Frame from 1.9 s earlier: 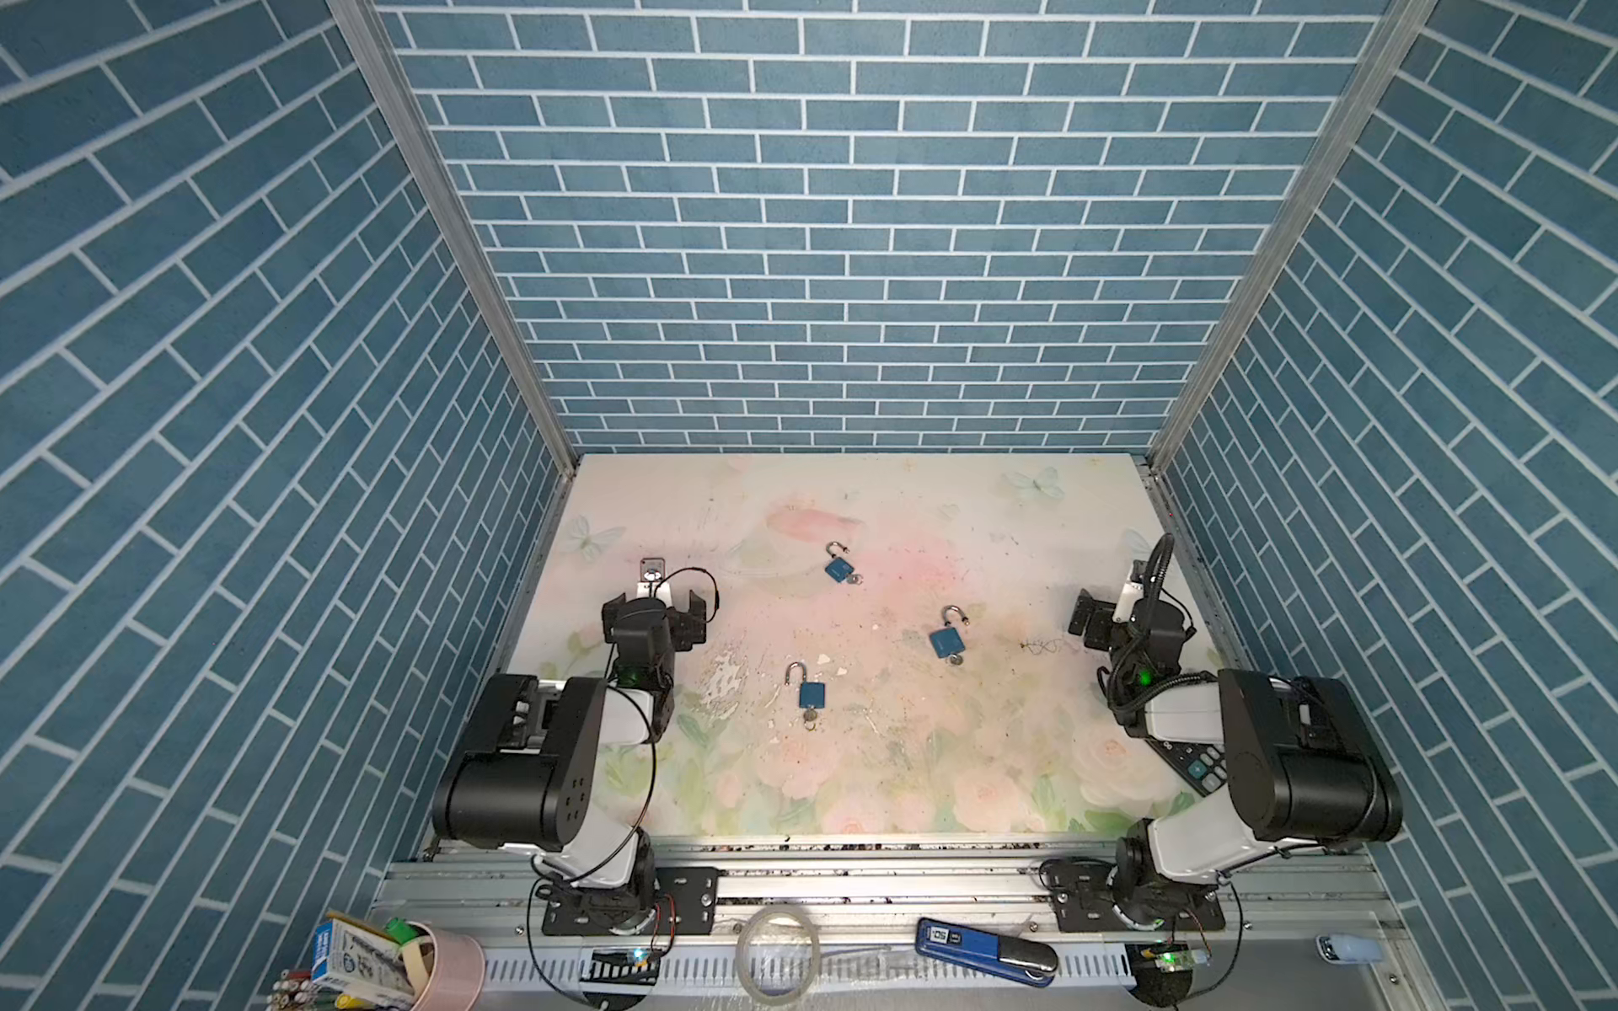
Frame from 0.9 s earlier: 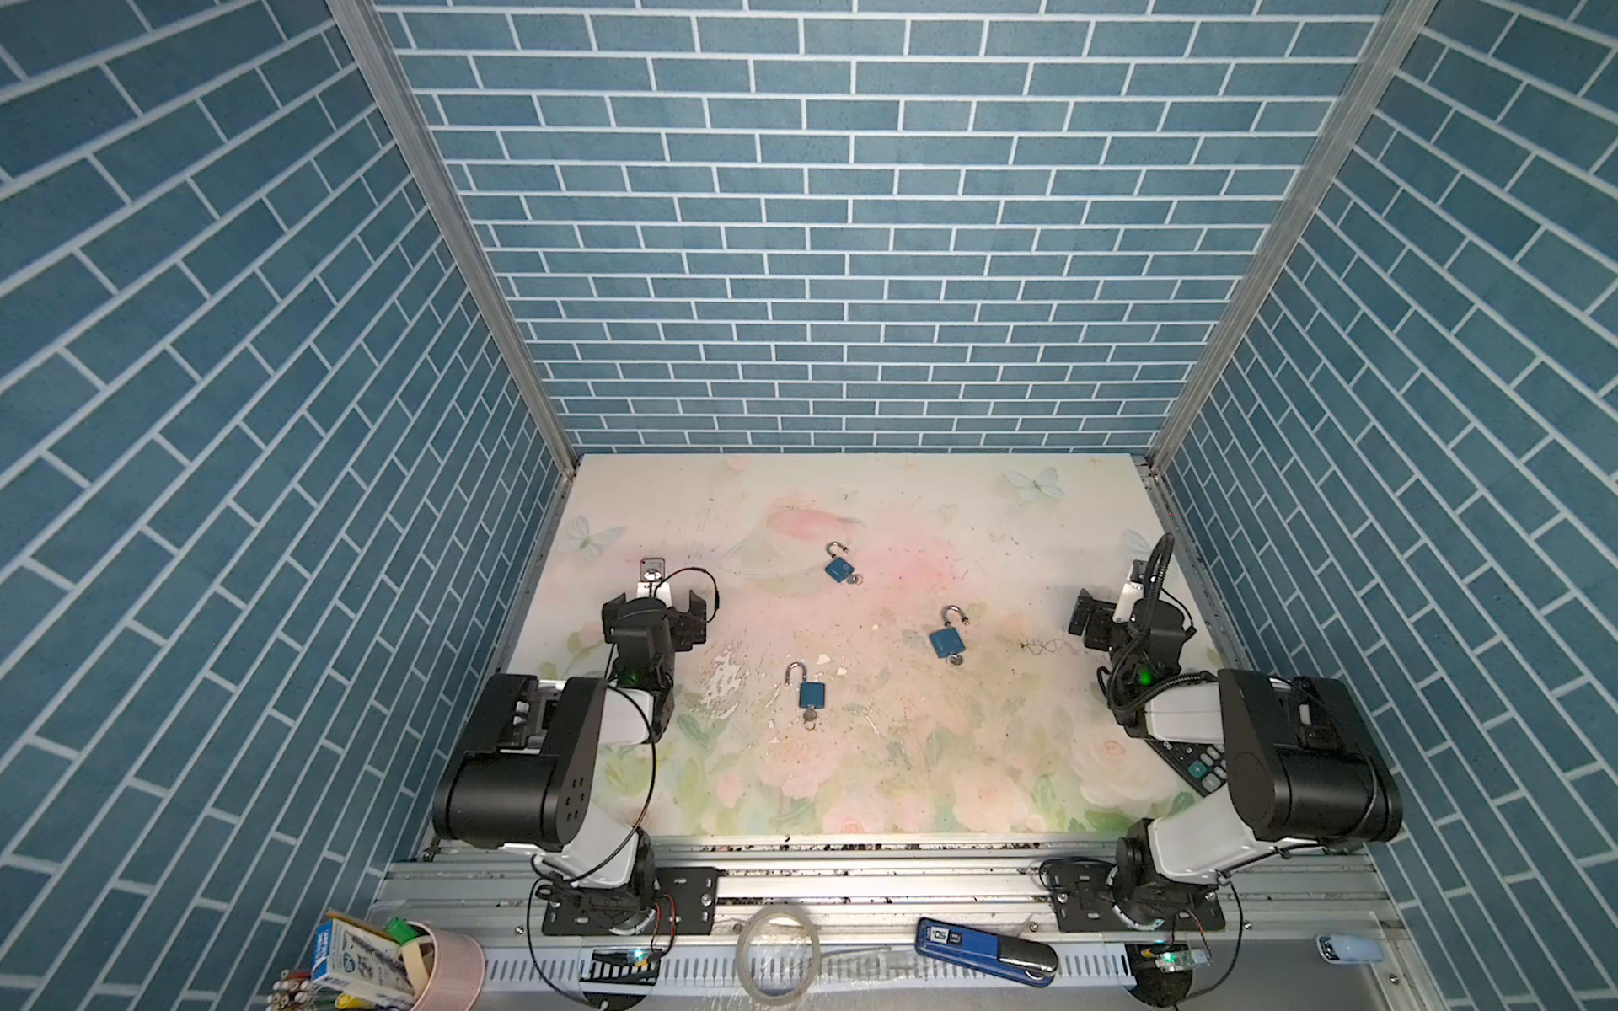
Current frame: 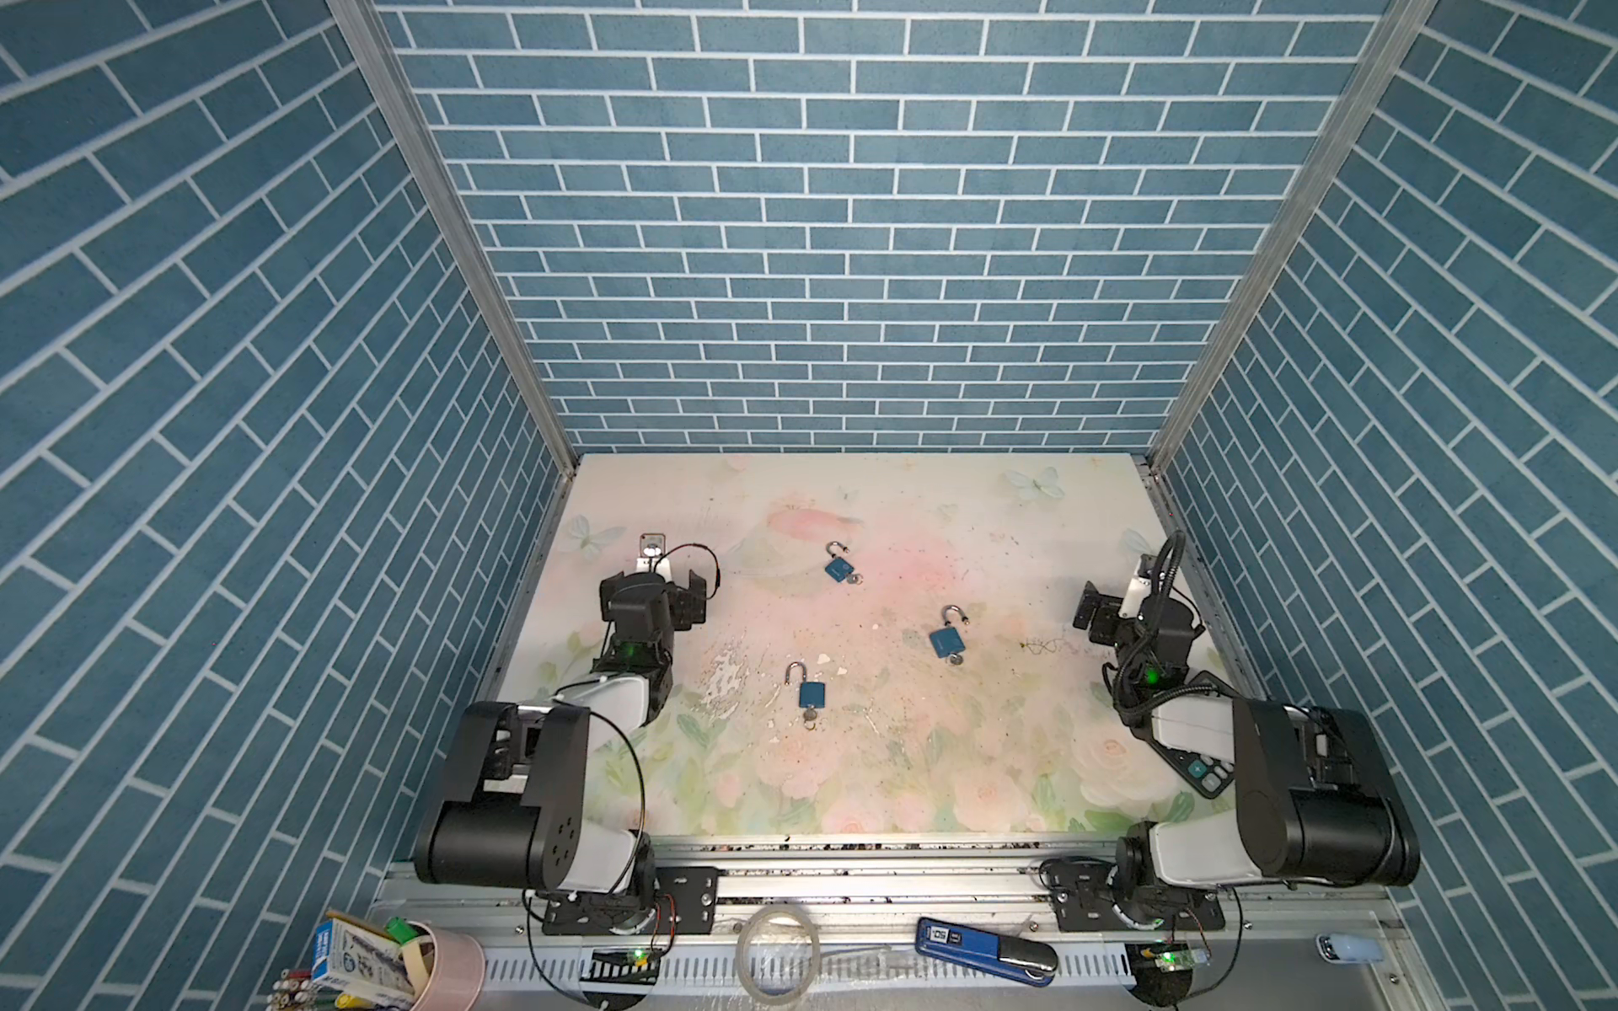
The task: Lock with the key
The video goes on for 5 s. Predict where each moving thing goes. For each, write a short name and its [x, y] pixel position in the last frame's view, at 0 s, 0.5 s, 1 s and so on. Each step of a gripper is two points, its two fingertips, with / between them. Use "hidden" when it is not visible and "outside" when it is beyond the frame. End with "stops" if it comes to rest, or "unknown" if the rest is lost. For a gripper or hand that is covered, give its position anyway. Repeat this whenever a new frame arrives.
robot's left gripper: [627, 575]/[690, 575] [646, 549]/[710, 547] [688, 594]/[750, 585] [697, 636]/[762, 629] [739, 672]/[798, 674] [792, 677]/[837, 683] [800, 684]/[841, 688] [799, 686]/[838, 690] stops
robot's right gripper: [1089, 586]/[1152, 598] [1094, 562]/[1159, 572] [1075, 553]/[1138, 571] [1012, 604]/[1075, 611] [998, 646]/[1064, 655] [1008, 661]/[1074, 671] [1019, 661]/[1085, 675] [1022, 671]/[1088, 685] [1023, 669]/[1090, 684] [1024, 671]/[1091, 686] [1020, 657]/[1085, 672]

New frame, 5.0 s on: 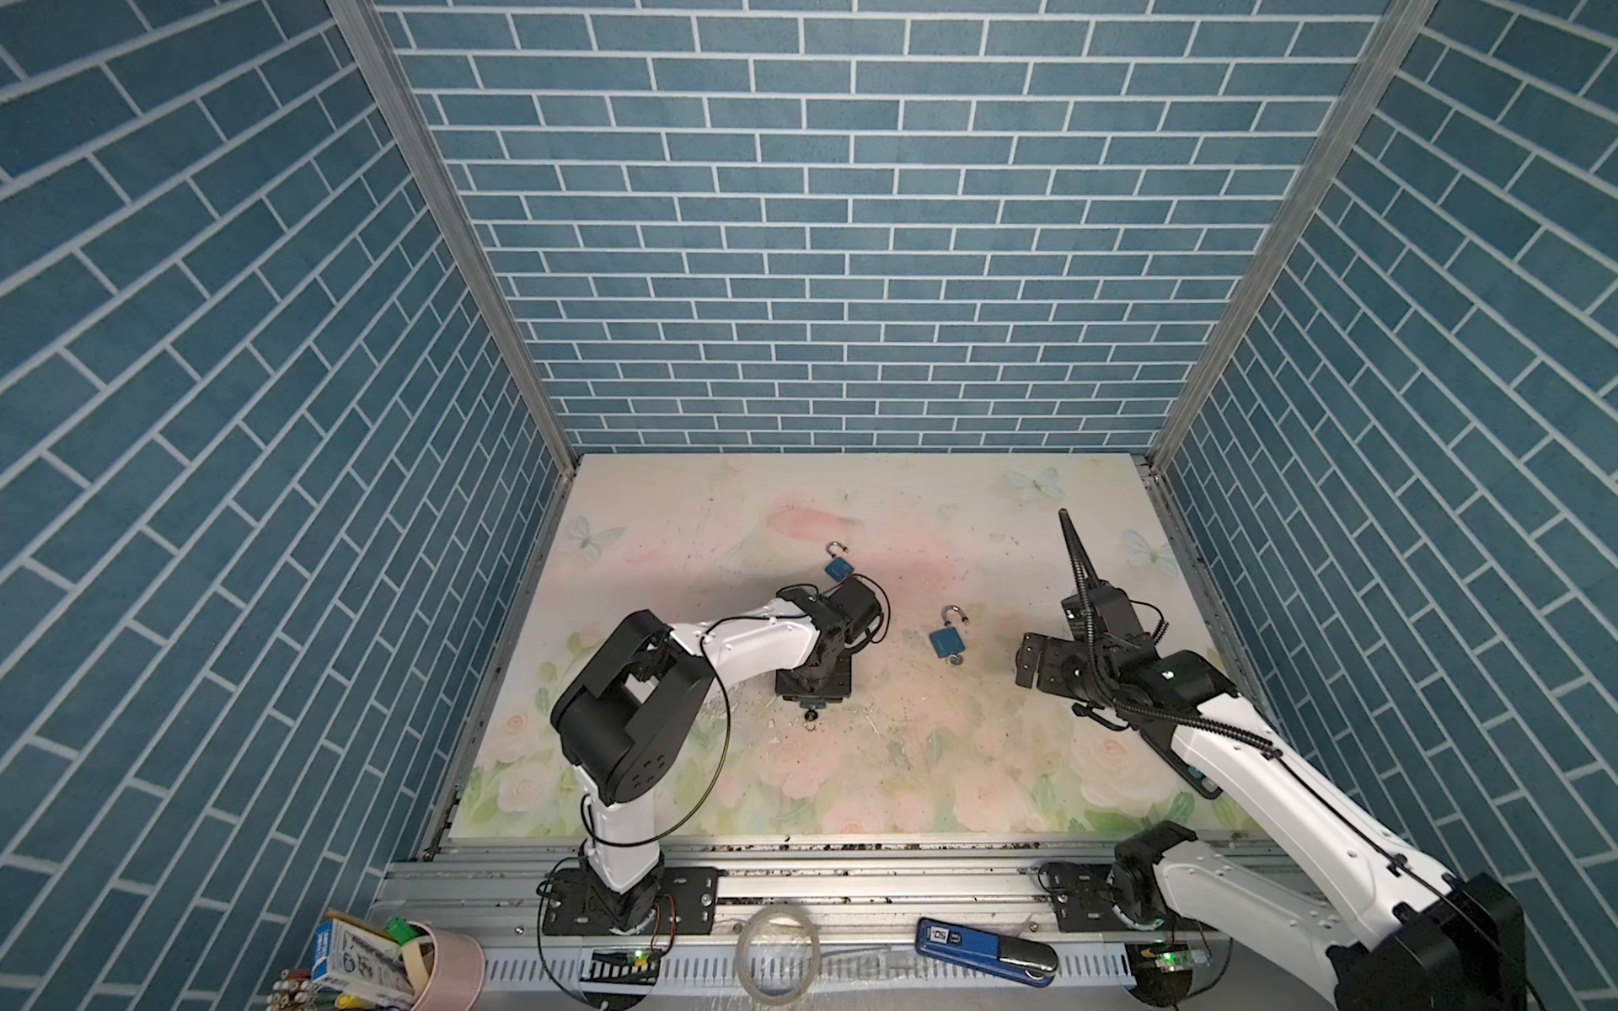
blue padlock with key: [809, 693] [836, 624] [847, 547] [841, 509] stops
robot's left gripper: [803, 692]/[826, 693] [835, 627]/[859, 626] [844, 544]/[867, 536] [835, 511]/[856, 499] [839, 507]/[859, 492] [838, 511]/[857, 496] stops
robot's right gripper: [1020, 657]/[1085, 672] [1009, 636]/[1071, 648] [974, 588]/[1025, 594] [918, 546]/[958, 544] [872, 530]/[908, 522] [861, 514]/[889, 511] [849, 507]/[874, 503] [841, 504]/[859, 501] [839, 508]/[850, 506] stops

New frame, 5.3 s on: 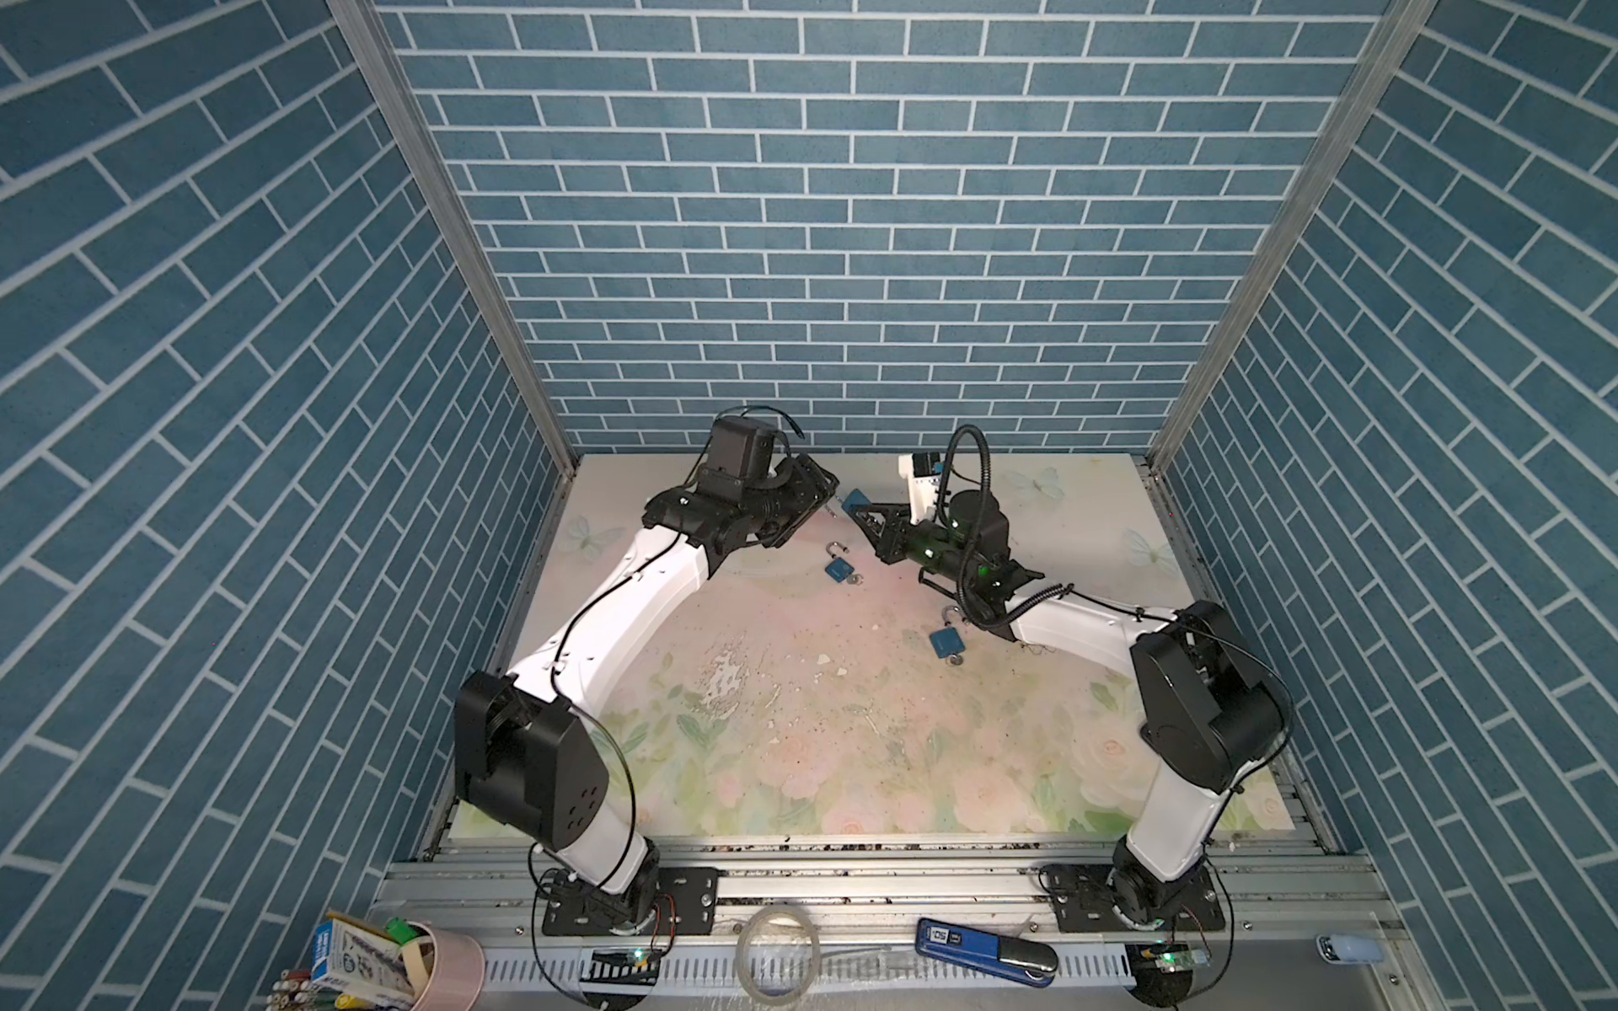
blue padlock with key: [854, 503] [872, 500] [875, 526] [885, 527] stops
robot's left gripper: [805, 511]/[836, 480] [778, 541]/[826, 523] [800, 519]/[849, 524] [826, 532]/[859, 539] [844, 529]/[866, 534] [850, 526]/[864, 530] stops
robot's right gripper: [851, 508]/[856, 507] [873, 506]/[877, 504] [878, 534]/[881, 532] [892, 530]/[895, 529] stops

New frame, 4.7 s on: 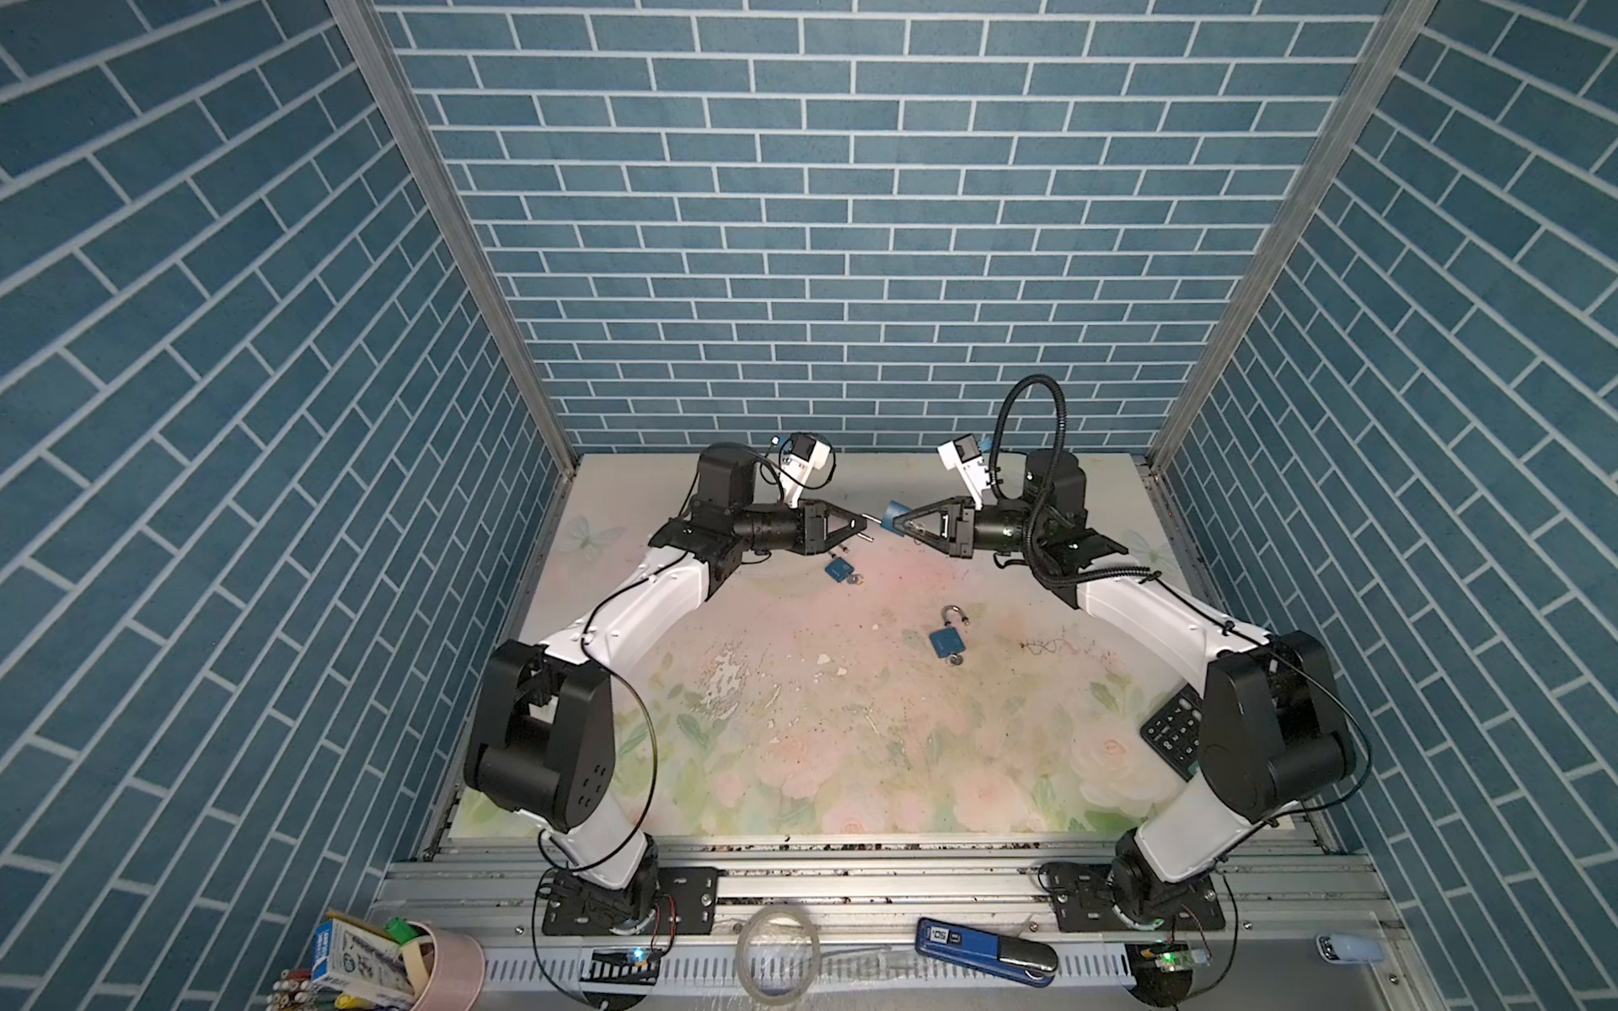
robot's left gripper: [858, 521]/[864, 522] [860, 520]/[864, 521] [862, 520]/[864, 520] [862, 520]/[864, 520] [858, 518]/[860, 519] [854, 511]/[856, 511] [862, 484]/[864, 483] stops

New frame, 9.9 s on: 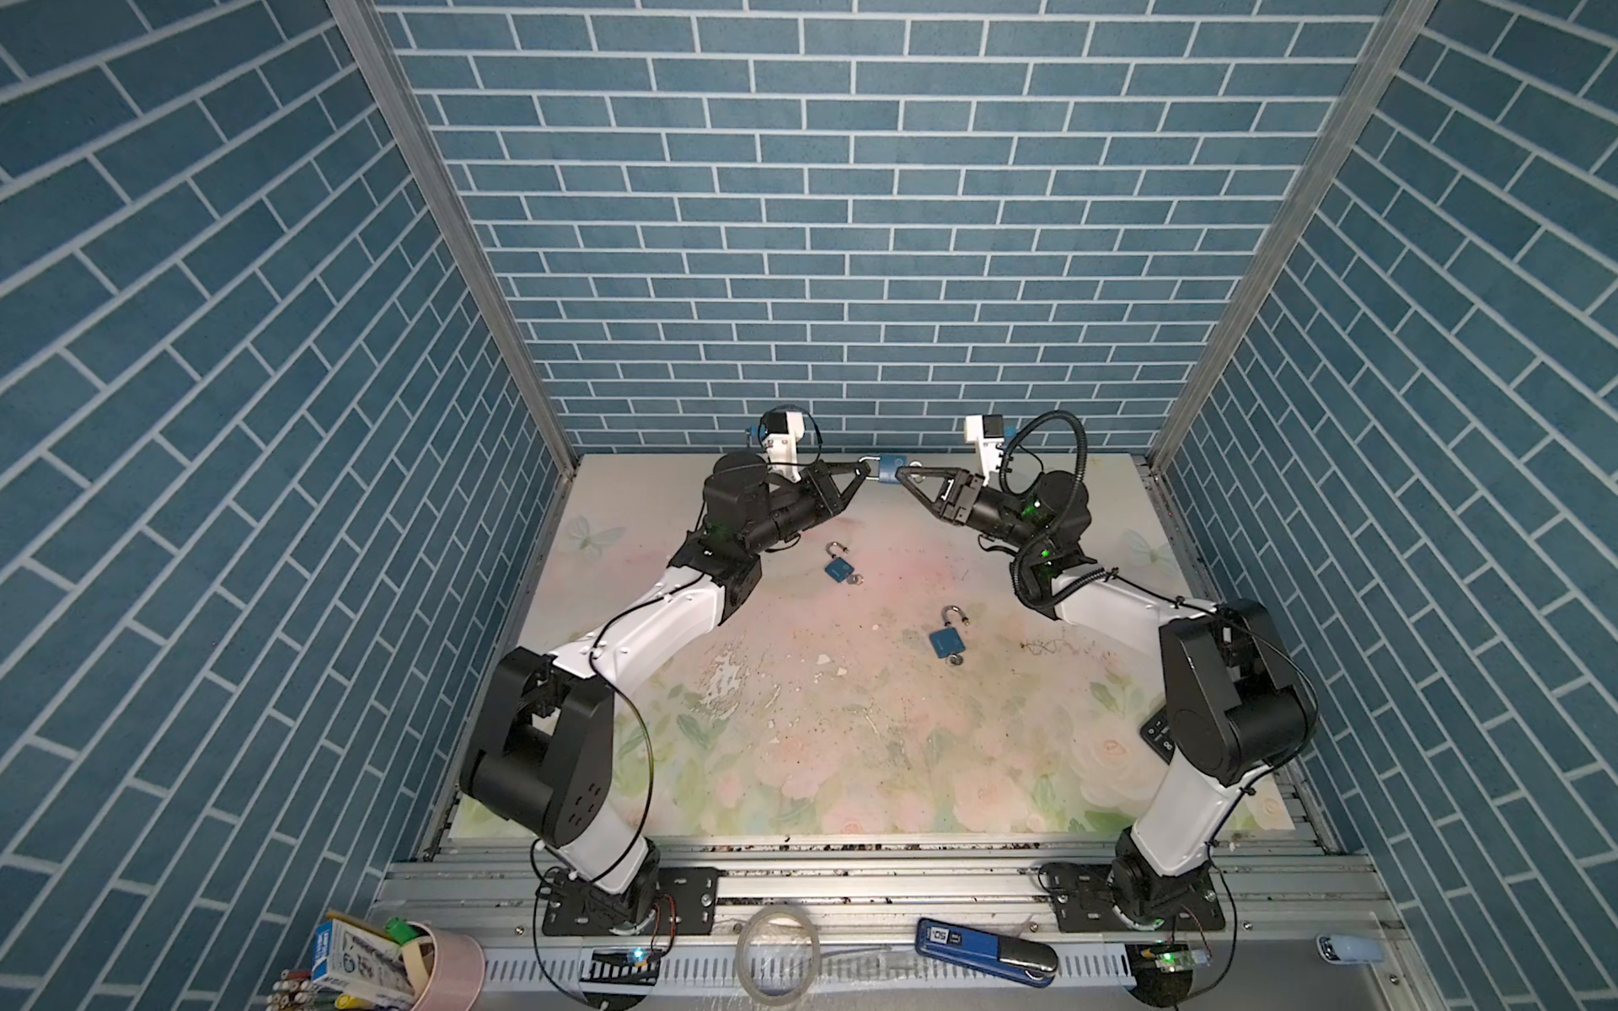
blue padlock with key: [887, 468] [887, 466] [887, 465] [886, 466] [885, 469] [892, 491] [897, 520] stops
robot's left gripper: [870, 472]/[872, 470] [874, 466]/[876, 464] [874, 468]/[875, 466] [874, 467]/[878, 464] [877, 464]/[879, 462] [891, 486]/[893, 485] [890, 506]/[891, 505] stops
robot's right gripper: [893, 474]/[893, 475] [892, 470]/[892, 471] [891, 472]/[891, 473] [888, 479]/[888, 480] [887, 485]/[887, 485] [890, 493]/[889, 494] [900, 497]/[900, 498] [923, 505]/[925, 507] [911, 535]/[915, 538] stops

